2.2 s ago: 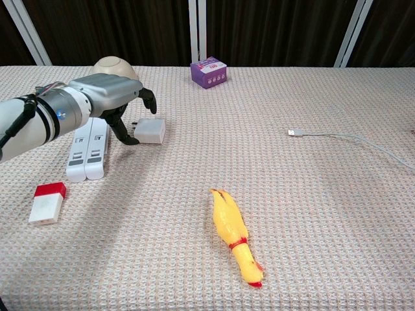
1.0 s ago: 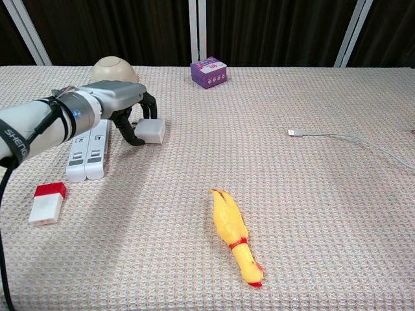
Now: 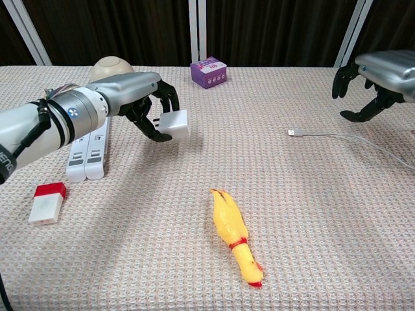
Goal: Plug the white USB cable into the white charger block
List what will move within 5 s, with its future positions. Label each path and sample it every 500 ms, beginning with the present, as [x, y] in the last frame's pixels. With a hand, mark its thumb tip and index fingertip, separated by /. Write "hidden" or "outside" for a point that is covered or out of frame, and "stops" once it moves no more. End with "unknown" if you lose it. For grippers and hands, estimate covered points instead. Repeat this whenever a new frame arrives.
white charger block: [174, 124] [173, 129] [171, 133] [169, 134] [166, 132] [165, 118] [165, 94] [174, 93] [184, 93] [191, 93] [192, 94]
white USB cable: [354, 137] [354, 137] [354, 137] [354, 137] [354, 134] [357, 122] [362, 112] [348, 115] [330, 125] [317, 135] [314, 138]
left robot hand: [171, 138]/[176, 111] [169, 142]/[176, 116] [167, 146]/[174, 119] [165, 147]/[172, 121] [163, 145]/[170, 119] [162, 131]/[167, 105] [163, 107]/[167, 81] [170, 106]/[176, 79] [180, 106]/[186, 79] [187, 106]/[193, 79] [189, 107]/[195, 80]
right robot hand: [342, 113]/[335, 97] [314, 132]/[310, 119] [301, 139]/[298, 127] [299, 139]/[297, 129] [298, 133]/[296, 125] [297, 117]/[295, 107] [296, 98]/[293, 89] [273, 91]/[270, 82] [245, 92]/[242, 83] [227, 96]/[224, 87] [223, 99]/[220, 91]

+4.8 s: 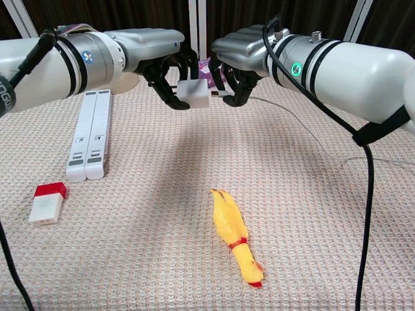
white charger block: [192, 94] [193, 95] [190, 97] [188, 98] [189, 98] [189, 98] [190, 100] [189, 102] [189, 104] [189, 104] [176, 111]
white USB cable: [314, 137] [313, 139] [310, 137] [307, 141] [305, 145] [304, 146] [305, 145] [303, 147] [302, 149] [302, 150] [296, 155]
left robot hand: [189, 107]/[195, 80] [190, 108]/[196, 81] [187, 110]/[194, 82] [185, 111]/[192, 84] [185, 111]/[192, 84] [185, 111]/[192, 84] [186, 114]/[193, 86] [186, 115]/[193, 88] [185, 117]/[194, 89] [186, 117]/[193, 89] [173, 124]/[180, 97]
right robot hand: [224, 98]/[222, 90] [220, 99]/[217, 91] [216, 99]/[214, 91] [213, 100]/[211, 92] [218, 106]/[210, 92] [221, 105]/[215, 94] [220, 101]/[219, 96] [218, 101]/[218, 97] [215, 103]/[217, 98] [215, 102]/[215, 98] [252, 77]/[254, 71]

